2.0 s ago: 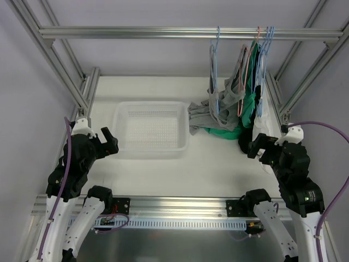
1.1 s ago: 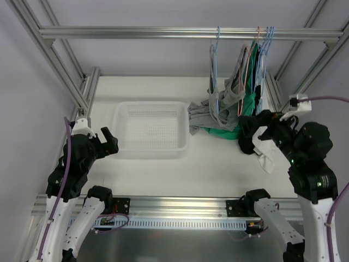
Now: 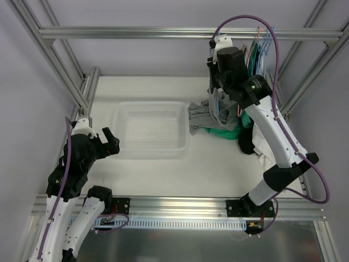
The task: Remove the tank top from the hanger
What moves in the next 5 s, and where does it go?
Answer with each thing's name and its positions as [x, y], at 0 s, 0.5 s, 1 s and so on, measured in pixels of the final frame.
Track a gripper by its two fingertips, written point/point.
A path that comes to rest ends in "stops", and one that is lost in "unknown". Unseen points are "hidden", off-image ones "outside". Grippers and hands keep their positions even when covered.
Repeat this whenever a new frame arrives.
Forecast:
blue wire hanger: [215, 71] [217, 70] [221, 72] [228, 87] [244, 119] [243, 138] [241, 143] [242, 146] [245, 150] [243, 111] [252, 97]
grey tank top: [209, 106] [210, 106] [212, 106] [215, 109] [225, 123] [228, 138] [225, 140] [221, 142] [216, 149] [215, 162] [210, 165]
robot's left gripper: [97, 144]/[118, 139] [98, 143]/[118, 139] [98, 143]/[119, 139] [102, 142]/[123, 139] [144, 126]/[157, 132] [204, 114]/[219, 134] [213, 111]/[216, 114] [187, 93]/[188, 94] [191, 106]/[192, 107] [213, 167]/[214, 168] [207, 175]/[207, 175]
robot's right gripper: [214, 76]/[219, 74] [219, 73]/[219, 73] [222, 70]/[222, 70] [228, 94]/[228, 94] [252, 138]/[252, 138] [253, 155]/[253, 155] [252, 158]/[252, 158] [245, 167]/[245, 167] [260, 179]/[260, 179] [243, 141]/[243, 141] [247, 122]/[247, 122]

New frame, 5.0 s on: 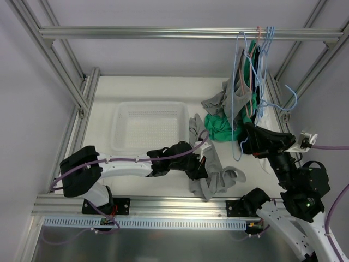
blue wire hanger: [252, 96] [241, 111] [229, 99] [221, 74] [218, 72] [218, 71] [217, 70] stops
grey tank top: [210, 165] [210, 166] [210, 166] [210, 166] [210, 166] [210, 166] [210, 166] [211, 166] [207, 164] [193, 145] [156, 112]
robot's left gripper: [208, 175]/[208, 175] [187, 161]/[202, 173] [155, 136]/[176, 144] [141, 143]/[161, 150] [143, 147]/[163, 154] [163, 151]/[181, 162] [198, 158]/[212, 171] [206, 164]/[216, 173] [208, 169]/[209, 170] [191, 128]/[192, 129] [153, 93]/[154, 93]
robot's right gripper: [247, 122]/[247, 122] [240, 132]/[240, 132] [230, 109]/[230, 109] [221, 72]/[221, 72] [214, 75]/[214, 75] [208, 88]/[226, 87] [241, 131]/[262, 124] [238, 159]/[257, 146] stops

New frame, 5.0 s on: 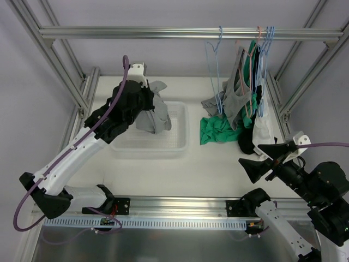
grey tank top: [153, 110] [160, 131] stops
pink wire hanger: [247, 71] [247, 71] [247, 71] [248, 71] [248, 71] [248, 71] [247, 71] [245, 70] [248, 69] [253, 93] [276, 134]
grey tank top: [232, 94] [232, 94] [232, 94] [232, 94] [233, 94] [233, 94] [232, 94] [231, 93] [233, 91] [234, 104] [246, 136]
robot's left gripper: [152, 93]/[153, 94] [145, 109]/[166, 109] [133, 111]/[153, 113] [127, 138]/[146, 144] [127, 144]/[146, 149] [127, 144]/[146, 150] [127, 144]/[146, 150] [127, 144]/[146, 150] [127, 144]/[146, 150] [137, 140]/[153, 148] [210, 108]/[221, 133]
robot's right gripper: [240, 158]/[259, 145] [233, 148]/[252, 139] [236, 116]/[259, 110] [241, 78]/[251, 77] [241, 76]/[250, 75] [243, 76]/[252, 75] [246, 75]/[255, 74] [245, 77]/[245, 77] [248, 70]/[248, 70] [250, 100]/[250, 100] [280, 151]/[281, 151]

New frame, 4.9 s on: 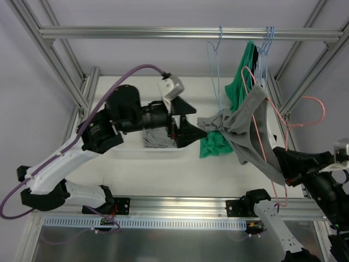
pink wire hanger: [275, 131] [276, 148] [267, 151] [256, 148] [253, 112] [266, 84] [262, 101] [249, 94] [234, 74] [226, 71] [224, 71]
grey tank top: [246, 133] [243, 148] [239, 146] [223, 139] [219, 162] [204, 175] [198, 177] stops
robot's left gripper: [197, 111]/[207, 133] [245, 106]/[256, 128] [246, 106]/[247, 107] [194, 78]/[195, 78] [197, 128]/[197, 129] [197, 167]/[198, 168] [170, 155]/[185, 165] [139, 142]/[159, 151] [124, 151]/[144, 161] [124, 152]/[143, 161] [156, 155]/[174, 165]
robot's right gripper: [277, 147]/[277, 147] [278, 166]/[278, 166] [269, 161]/[270, 161] [261, 168]/[261, 168] [263, 151]/[263, 151] [252, 103]/[252, 103] [266, 119]/[266, 119] [248, 97]/[248, 97] [231, 70]/[232, 70] [224, 77]/[224, 77] [234, 94]/[256, 95]

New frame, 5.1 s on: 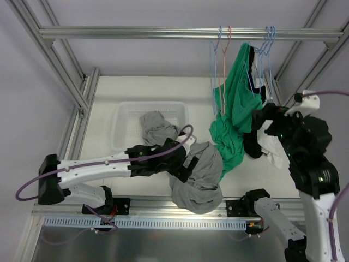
grey tank top: [196, 177] [196, 177] [191, 173] [176, 161] [151, 106] [148, 104] [146, 114] [137, 130] stops
robot's left gripper: [175, 160]/[191, 173] [189, 179]/[201, 194] [187, 187]/[188, 188] [174, 148]/[176, 149] [140, 87]/[142, 87] [148, 87]/[150, 88] [134, 101]/[136, 101] [128, 124]/[146, 120] [105, 104]/[127, 99] [80, 148]/[103, 140] [77, 151]/[99, 142]
robot's right gripper: [253, 110]/[277, 112] [255, 137]/[279, 135] [251, 142]/[274, 138] [252, 143]/[276, 138] [252, 141]/[276, 137] [251, 140]/[274, 136] [247, 140]/[270, 136] [245, 140]/[267, 136] [244, 139]/[266, 135] [254, 151]/[278, 151] [256, 152]/[280, 153]

